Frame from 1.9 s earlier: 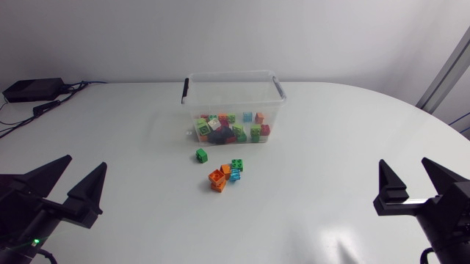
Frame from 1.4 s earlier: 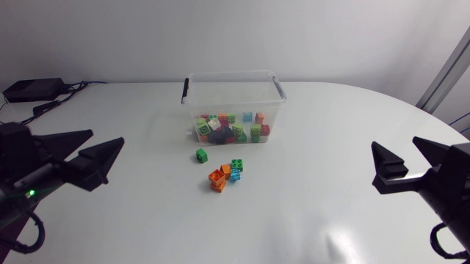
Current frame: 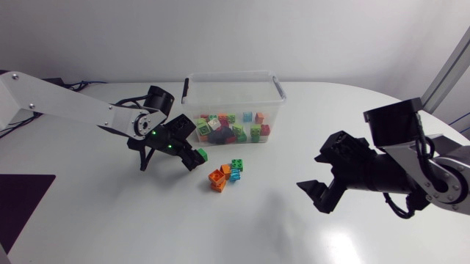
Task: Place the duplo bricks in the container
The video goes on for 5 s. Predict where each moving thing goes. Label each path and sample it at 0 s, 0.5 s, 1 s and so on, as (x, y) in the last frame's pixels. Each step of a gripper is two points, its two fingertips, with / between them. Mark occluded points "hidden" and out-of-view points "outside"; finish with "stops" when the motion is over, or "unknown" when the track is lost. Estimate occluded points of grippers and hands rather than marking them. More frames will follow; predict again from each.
green duplo brick: (201, 155) (201, 155) (197, 154) (189, 153) (188, 135) (187, 121) (187, 105) (204, 90) (216, 83) (209, 100) (204, 113)
orange duplo brick: (225, 171) (225, 171) (225, 171) (225, 171) (225, 171) hidden hidden (239, 151) (253, 115) (249, 91) (244, 80)
translucent blue duplo brick: (234, 175) (234, 175) (234, 175) (234, 175) (234, 175) hidden hidden hidden (262, 120) hidden hidden
robot's left gripper: (192, 151)/(205, 166) (201, 154)/(210, 164) (197, 164)/(202, 172) (193, 156)/(197, 164) (193, 139)/(198, 148) (192, 126)/(197, 135) (194, 110)/(199, 119) (209, 94)/(215, 103) (217, 86)/(223, 93) (199, 63)/(219, 78) (190, 105)/(209, 128)
robot's right gripper: (295, 191)/(314, 164) (275, 196)/(288, 167) (253, 197)/(259, 168) (243, 196)/(243, 167) (237, 188)/(235, 164) (232, 187)/(231, 170) (233, 185)/(231, 172) (248, 163)/(247, 153) (259, 130)/(260, 118) (257, 85)/(262, 74) (244, 86)/(250, 79)

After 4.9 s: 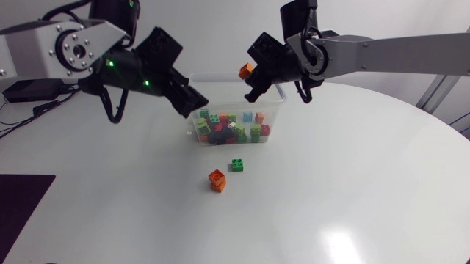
green duplo brick: (237, 165) (237, 165) (237, 165) (237, 165) (237, 165) (237, 165) (237, 165) (237, 165) (237, 165) (245, 166) (261, 126)
orange duplo brick: (246, 71) (236, 115) (234, 123) stops
orange duplo brick: (217, 177) (217, 177) (217, 177) (217, 177) (216, 171) (214, 154) (212, 137) (213, 110) (216, 78) (218, 84) (215, 116)
orange duplo brick: (218, 185) (218, 185) (218, 185) (218, 185) (215, 179) (207, 165) (199, 151) (196, 157) (195, 176) (195, 180) (195, 180)
robot's left gripper: (188, 87)/(209, 109) (195, 142)/(210, 168) (202, 162)/(222, 181) (203, 177)/(224, 192) (211, 182)/(224, 192) (212, 191)/(219, 196) (206, 153)/(213, 161) (207, 117)/(214, 125) (211, 78)/(219, 85) (216, 74)/(225, 79) (201, 67)/(223, 82)
robot's right gripper: (245, 85)/(251, 77) (245, 84)/(265, 68) (268, 88)/(291, 69) (271, 109)/(295, 87) (272, 131)/(296, 107) (265, 161)/(281, 132) (253, 202)/(257, 174) (243, 181)/(247, 158) (235, 175)/(238, 156) (241, 179)/(242, 170) (257, 138)/(260, 128)

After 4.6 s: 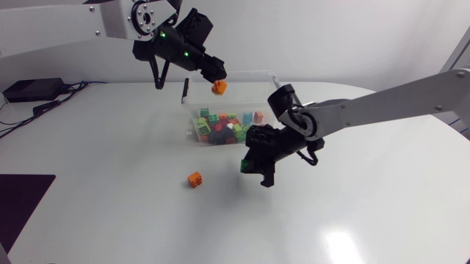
green duplo brick: (247, 166) (264, 116) (256, 82) (247, 86) (241, 125) (241, 129) stops
orange duplo brick: (219, 87) (214, 123) stops
orange duplo brick: (195, 180) (195, 180) (195, 180) (195, 180) (195, 179) (195, 178) (195, 177) (195, 177) (195, 177) (194, 175) (201, 128)
robot's left gripper: (212, 71)/(227, 80) (194, 72)/(217, 88) (178, 114)/(197, 138) (178, 164)/(192, 190) (183, 173)/(197, 195) (190, 179)/(197, 190) (189, 152)/(195, 160) (189, 153)/(197, 165) (190, 169)/(200, 180) (190, 179)/(196, 185) (193, 139)/(198, 145)
robot's right gripper: (243, 175)/(244, 166) (258, 128)/(262, 118) (249, 85)/(255, 78) (242, 67)/(249, 61) (242, 74)/(264, 55) (287, 101)/(316, 74) (331, 157)/(364, 130) (335, 166)/(368, 140) (334, 169)/(367, 142) stops

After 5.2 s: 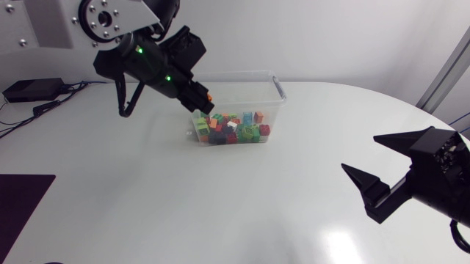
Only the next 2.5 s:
orange duplo brick: (206, 98) (230, 65) (226, 110) (225, 118) stops
robot's left gripper: (201, 104)/(208, 110) (227, 71)/(233, 75) (208, 73)/(226, 81) (149, 36)/(181, 50) (77, 54)/(119, 71) (55, 98)/(99, 114)
robot's right gripper: (337, 171)/(370, 143) (337, 171)/(370, 143) (337, 171)/(370, 143) (367, 145)/(414, 122) (385, 144)/(438, 124) (390, 156)/(445, 140)

